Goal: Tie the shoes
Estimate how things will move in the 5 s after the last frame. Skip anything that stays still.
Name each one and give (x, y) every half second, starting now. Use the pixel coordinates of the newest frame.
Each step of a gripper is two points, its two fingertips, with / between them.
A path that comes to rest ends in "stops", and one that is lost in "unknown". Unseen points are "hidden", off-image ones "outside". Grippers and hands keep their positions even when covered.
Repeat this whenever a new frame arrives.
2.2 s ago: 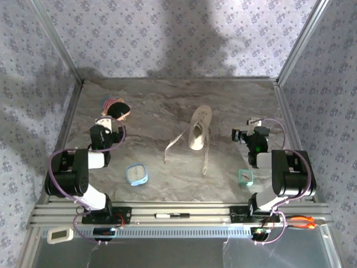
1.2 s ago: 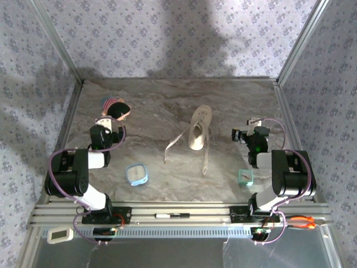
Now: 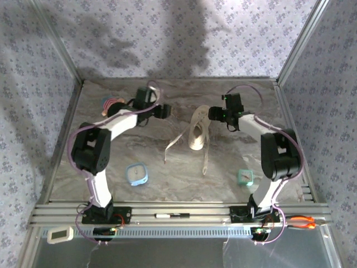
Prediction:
beige lace-up shoe: (200, 127) (193, 132) (187, 138) stops
robot's left gripper: (156, 106)/(168, 109) (175, 130)/(184, 132) (156, 134)/(167, 136) (152, 149)/(163, 151) (155, 151)/(156, 151) (157, 137)/(157, 137) (165, 123)/(165, 123) (190, 108)/(190, 108) (188, 124)/(188, 124) (196, 127)/(196, 127) (202, 133)/(202, 133)
robot's right gripper: (212, 113)/(226, 115) (197, 126)/(206, 128) (195, 129)/(204, 131) (203, 150)/(214, 151) (202, 158)/(214, 158) (204, 155)/(217, 155) (213, 158)/(213, 158) (218, 149)/(218, 149) (213, 148)/(214, 149) (210, 143)/(210, 144) (210, 146)/(210, 146)

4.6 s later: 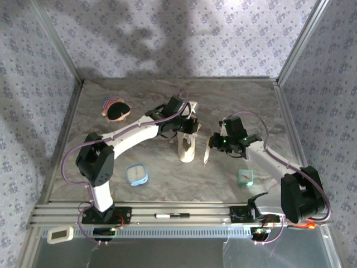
robot's left gripper: (197, 128)/(197, 128) (201, 132)/(203, 133) (192, 123)/(197, 127) (195, 146)/(198, 156) (198, 150)/(203, 159) (203, 147)/(208, 154) (193, 143)/(193, 143) (194, 145)/(194, 145) (198, 139)/(198, 139) (203, 135)/(203, 135) (206, 131)/(206, 131)
robot's right gripper: (210, 143)/(210, 143) (210, 146)/(210, 146) (211, 147)/(211, 147) (211, 147)/(211, 147) (211, 144)/(211, 144) (211, 143)/(211, 143) (211, 142)/(218, 148) (211, 136)/(218, 143) (200, 135)/(205, 140) (202, 136)/(202, 136) (203, 133)/(203, 133)

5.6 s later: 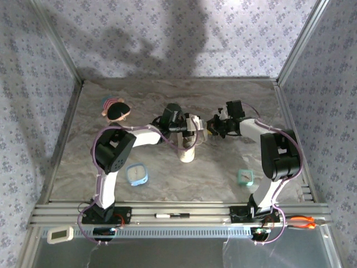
robot's left gripper: (203, 125)/(203, 125) (204, 124)/(204, 124) (199, 123)/(200, 130) (190, 118)/(192, 126) (198, 116)/(199, 125) (199, 126)/(199, 126) (197, 126)/(197, 126) (198, 124)/(198, 129) (194, 121)/(195, 129) (188, 139)/(191, 148) (190, 137)/(193, 146)
robot's right gripper: (203, 129)/(203, 129) (204, 126)/(204, 126) (204, 126)/(204, 126) (203, 124)/(203, 124) (203, 125)/(203, 125) (203, 124)/(203, 124) (202, 125)/(202, 125) (203, 123)/(203, 123) (200, 126)/(200, 126) (196, 128)/(196, 128) (195, 130)/(195, 130)

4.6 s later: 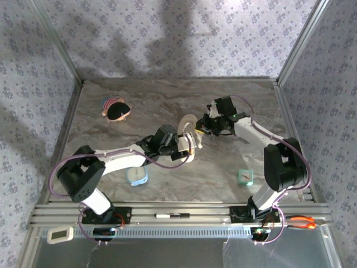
robot's left gripper: (188, 141)/(191, 150) (190, 137)/(193, 145) (190, 139)/(193, 145) (190, 140)/(192, 146) (190, 141)/(192, 146) (189, 143)/(189, 143) (189, 143)/(189, 143) (189, 143)/(189, 143) (186, 143)/(186, 143) (176, 141)/(176, 141) (194, 157)/(194, 157)
robot's right gripper: (195, 129)/(195, 129) (194, 130)/(195, 130) (202, 125)/(209, 131) (206, 143)/(213, 148) (207, 140)/(216, 138) (214, 154)/(223, 145) (204, 154)/(210, 143) (201, 152)/(206, 140) (203, 146)/(203, 146) (203, 133)/(203, 133) (181, 112)/(181, 112)

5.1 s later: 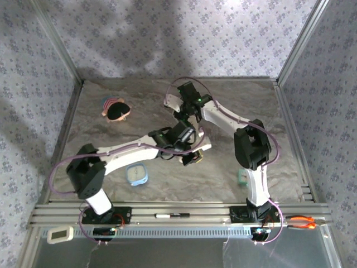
robot's left gripper: (200, 157)/(200, 157) (203, 142)/(206, 150) (181, 124)/(184, 132) (163, 125)/(165, 133) (174, 123)/(175, 132) (178, 130)/(178, 130) (169, 123)/(169, 130) (180, 119)/(180, 127) (167, 125)/(167, 125) (154, 127)/(154, 127) (150, 137)/(150, 137)
robot's right gripper: (176, 113)/(176, 113) (172, 113)/(178, 106) (189, 116)/(196, 110) (196, 153)/(201, 143) (199, 152)/(204, 142) (205, 144)/(205, 143) (210, 138)/(210, 138) (209, 139)/(209, 139) (214, 136)/(214, 136) (223, 138)/(223, 138) (231, 147)/(231, 147)

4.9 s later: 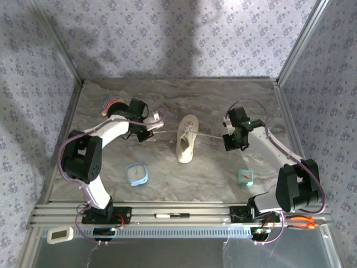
robot's left gripper: (150, 134)/(150, 134) (147, 140)/(147, 140) (147, 142)/(147, 142) (160, 133)/(160, 133) (165, 130)/(165, 130) (164, 131)/(164, 131) (160, 125)/(163, 130) (172, 122)/(175, 129) (175, 126)/(178, 132) (178, 126)/(178, 126) (181, 119)/(181, 119)
robot's right gripper: (230, 145)/(230, 145) (232, 146)/(232, 146) (231, 146)/(231, 146) (209, 132)/(217, 129) (178, 137)/(185, 130) (171, 125)/(172, 124) (177, 123)/(177, 123) (182, 122)/(182, 122) (182, 122)/(182, 122) (180, 123)/(183, 121) (202, 118)/(210, 117)

